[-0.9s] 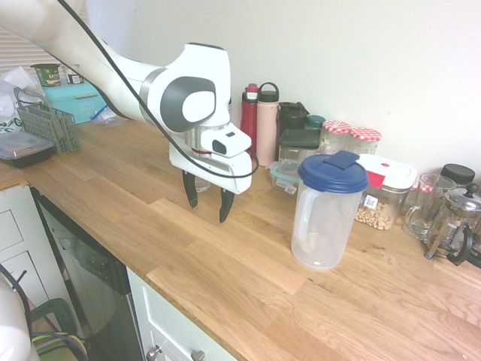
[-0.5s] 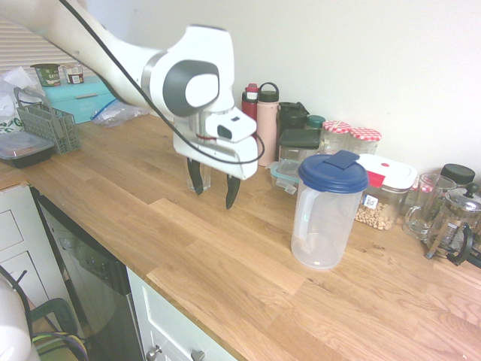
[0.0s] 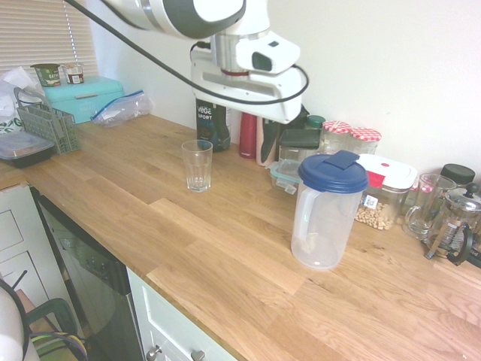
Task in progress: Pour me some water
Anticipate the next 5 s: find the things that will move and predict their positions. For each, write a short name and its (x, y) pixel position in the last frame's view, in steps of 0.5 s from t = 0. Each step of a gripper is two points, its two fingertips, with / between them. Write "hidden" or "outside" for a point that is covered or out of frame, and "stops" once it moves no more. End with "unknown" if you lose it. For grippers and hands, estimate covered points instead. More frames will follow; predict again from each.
clear pitcher with blue lid: (328, 209) (328, 209) (328, 209) (329, 209) (330, 208) (332, 206) (317, 176) (269, 151) (225, 147) (234, 154) (233, 153)
gripper: (263, 156)/(230, 144) (317, 168)/(271, 153) (323, 217)/(282, 200) (333, 218)/(295, 201) (326, 213)/(302, 204) (320, 209)/(311, 206) (323, 185)/(320, 184) (266, 138)/(263, 137) (230, 128)/(227, 128) (242, 127)/(240, 127) (240, 124)/(238, 125)

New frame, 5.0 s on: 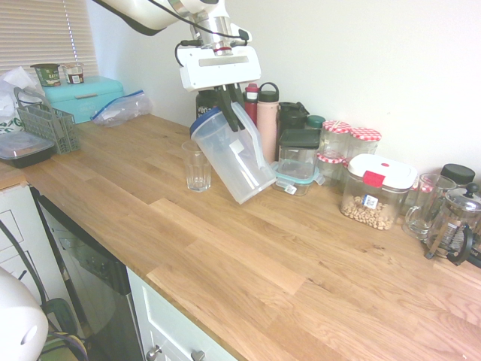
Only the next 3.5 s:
clear pitcher with blue lid: (233, 153) (234, 153) (235, 150) (251, 153) (277, 161) (303, 175) (316, 194) (322, 198)
gripper: (240, 124)/(238, 125) (236, 124)/(234, 125) (237, 124)/(235, 125) (253, 115)/(250, 115) (293, 123)/(290, 123) (302, 170)/(299, 169) (306, 187)/(303, 186) (304, 200)/(301, 198)

